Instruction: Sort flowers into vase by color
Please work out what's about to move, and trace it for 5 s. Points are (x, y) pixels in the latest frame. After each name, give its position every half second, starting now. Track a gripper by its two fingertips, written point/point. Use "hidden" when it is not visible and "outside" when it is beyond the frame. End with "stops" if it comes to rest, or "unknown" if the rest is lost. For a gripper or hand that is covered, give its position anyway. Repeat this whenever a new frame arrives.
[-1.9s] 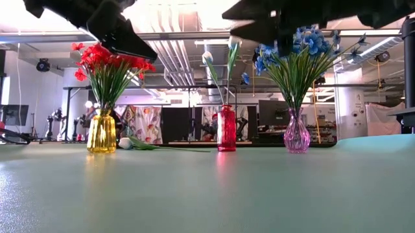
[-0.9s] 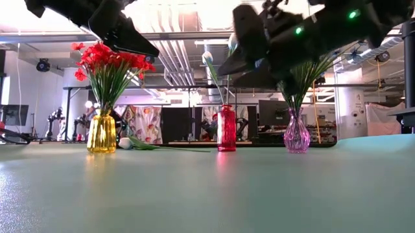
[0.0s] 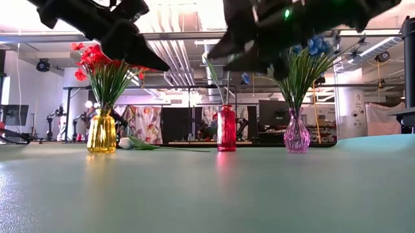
robot's left gripper: (167, 67)/(167, 68) (175, 89)/(178, 90) (170, 102)/(176, 103) (176, 120)/(182, 120) (185, 129)/(192, 131) (188, 132)/(195, 134) (183, 131)/(190, 133) (181, 130)/(187, 131) (176, 131)/(182, 133) (175, 133)/(182, 134) (177, 136)/(183, 137)
robot's right gripper: (207, 64)/(221, 74) (219, 24)/(230, 34) outside outside outside outside stops

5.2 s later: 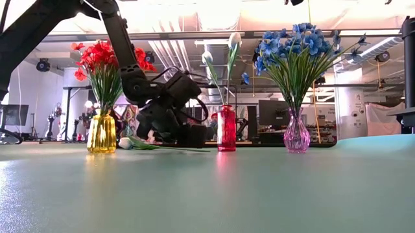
white-blue tulip with green stem: (156, 146) (155, 146) (152, 146) (159, 147) (165, 148) (159, 148) stops
robot's left gripper: (176, 140)/(182, 141) (176, 148)/(182, 150) (173, 150)/(179, 152) (177, 150)/(183, 152) (184, 150)/(190, 152) (184, 126)/(190, 127) (172, 57)/(175, 57) outside outside outside (54, 10)/(43, 5)
robot's right gripper: outside outside outside outside outside outside outside outside outside (150, 46)/(166, 53) (151, 100)/(165, 99)

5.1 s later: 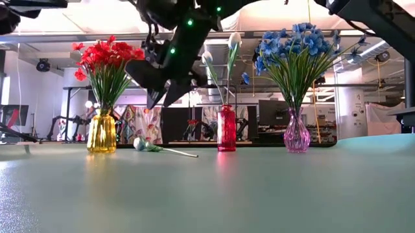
robot's left gripper: (61, 3)/outside outside stops
robot's right gripper: (153, 105)/(166, 104) (159, 129)/(171, 129) (164, 142)/(173, 141) (162, 145)/(175, 143) (163, 154)/(175, 152) (165, 157)/(172, 157) (168, 155)/(170, 155) (191, 155)/(192, 155) (193, 158)/(196, 157) (186, 148)/(196, 144) (160, 140)/(174, 139)

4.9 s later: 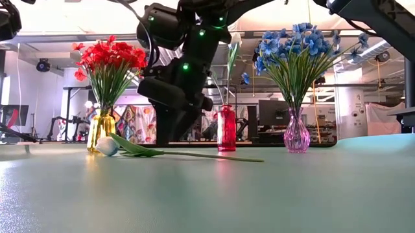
white-blue tulip with green stem: (161, 151) (161, 151) (161, 151) (161, 151) (161, 136) (182, 70) (217, 16) (227, 4) (219, 10) (211, 11) (201, 11)
robot's right gripper: (164, 141)/(178, 139) (147, 141)/(161, 141) (153, 150)/(166, 149) (158, 151)/(163, 150) (158, 145)/(159, 145) (170, 78)/(171, 78) outside outside outside outside outside

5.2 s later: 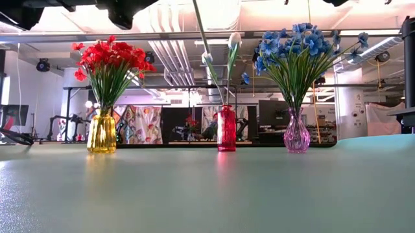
white-blue tulip with green stem: (197, 10) (197, 10) (196, 10) (195, 12) (187, 13) (177, 17) (167, 24) (167, 25) (166, 27) (163, 30) (193, 17)
robot's left gripper: outside outside outside outside outside (181, 4)/(181, 4) (175, 21)/(175, 21) (175, 22)/(175, 22) (174, 24)/(174, 24) (174, 24)/(175, 21) (171, 24)/(172, 16)

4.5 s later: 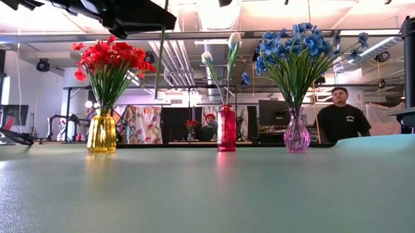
white-blue tulip with green stem: (163, 30) (193, 17) (217, 23) (224, 39) (224, 54) (225, 63) (225, 65) (224, 71) (224, 73) stops
robot's left gripper: (174, 24)/(175, 21) (171, 24)/(172, 16) (163, 17)/(164, 5) (161, 28)/(161, 19) (160, 30)/(162, 22) (154, 41)/(157, 39) (154, 43)/(158, 43) (154, 43)/(159, 42) (156, 31)/(161, 28) (156, 32)/(161, 29) (155, 35)/(159, 33)
robot's right gripper: outside outside outside (222, 24)/(222, 24) (221, 38)/(221, 38) (221, 50)/(222, 50) (222, 49)/(223, 49) (220, 58)/(221, 58) (220, 62)/(221, 62) stops

